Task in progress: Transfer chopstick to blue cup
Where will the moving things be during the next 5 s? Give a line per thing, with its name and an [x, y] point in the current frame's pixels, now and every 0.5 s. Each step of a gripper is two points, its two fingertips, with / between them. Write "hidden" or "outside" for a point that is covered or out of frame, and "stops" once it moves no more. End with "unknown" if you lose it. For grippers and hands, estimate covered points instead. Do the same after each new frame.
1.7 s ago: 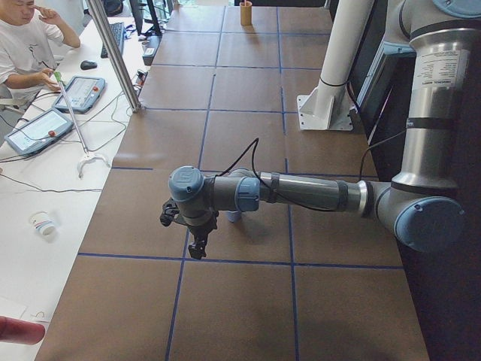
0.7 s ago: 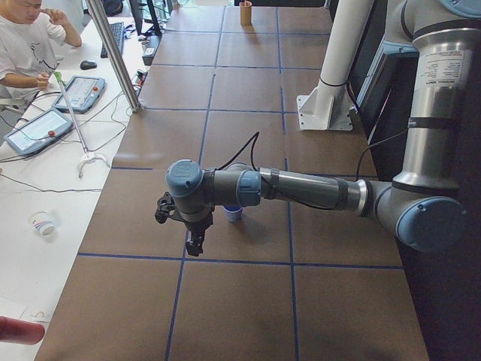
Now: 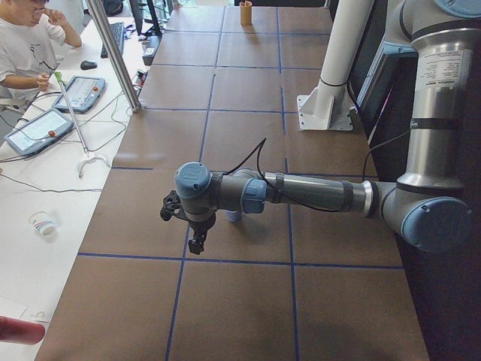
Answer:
blue cup: [234, 211] [234, 211] [234, 211] [234, 211] [234, 210] [234, 199] hidden hidden hidden hidden [242, 103]
left gripper: [194, 253]/[201, 250] [202, 237]/[208, 234] [211, 229]/[216, 226] [220, 226]/[225, 223] [228, 223]/[233, 220] [227, 212]/[232, 209] [230, 160]/[234, 157] [233, 117]/[237, 115] [238, 113]/[241, 111] [242, 110]/[244, 107] [244, 106]/[246, 103]

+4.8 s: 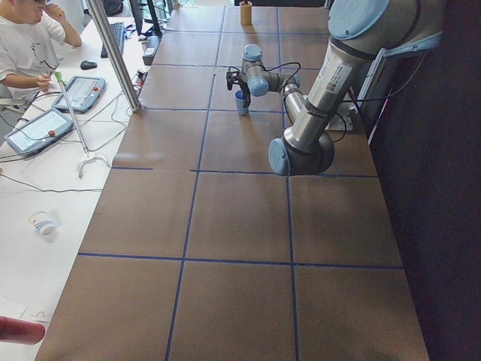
left gripper: [244, 108]/[247, 105] [243, 103]/[246, 101] [242, 98]/[246, 97] stops

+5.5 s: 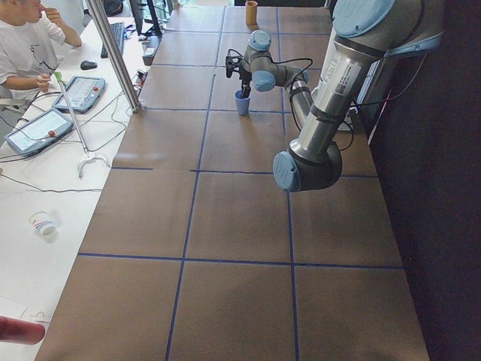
pink chopstick: hidden hidden hidden [223, 23] [231, 41] [238, 62] [242, 83] hidden hidden hidden [236, 90]
left gripper: [243, 97]/[247, 96] [241, 93]/[246, 93] [238, 89]/[244, 89] [236, 85]/[243, 86] [235, 85]/[242, 86] [230, 85]/[237, 87] [211, 88]/[218, 89] [197, 104]/[202, 105] [183, 124]/[188, 124] [171, 168]/[178, 168] [158, 212]/[168, 211]
right gripper: outside outside outside [218, 11]/[221, 11] [226, 27]/[229, 28] [234, 45]/[237, 45] [238, 59]/[241, 59] [237, 58]/[240, 60] [236, 56]/[239, 58] [233, 35]/[236, 36] [230, 14]/[233, 15]

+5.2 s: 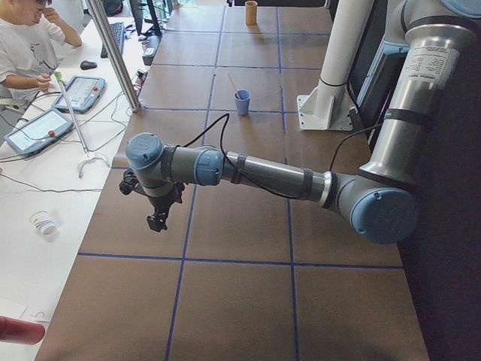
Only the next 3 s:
left gripper: [153, 230]/[164, 229] [160, 239]/[171, 237] [168, 247]/[177, 245] [173, 252]/[183, 250] [177, 252]/[186, 249] [180, 251]/[190, 249] [184, 259]/[194, 256]

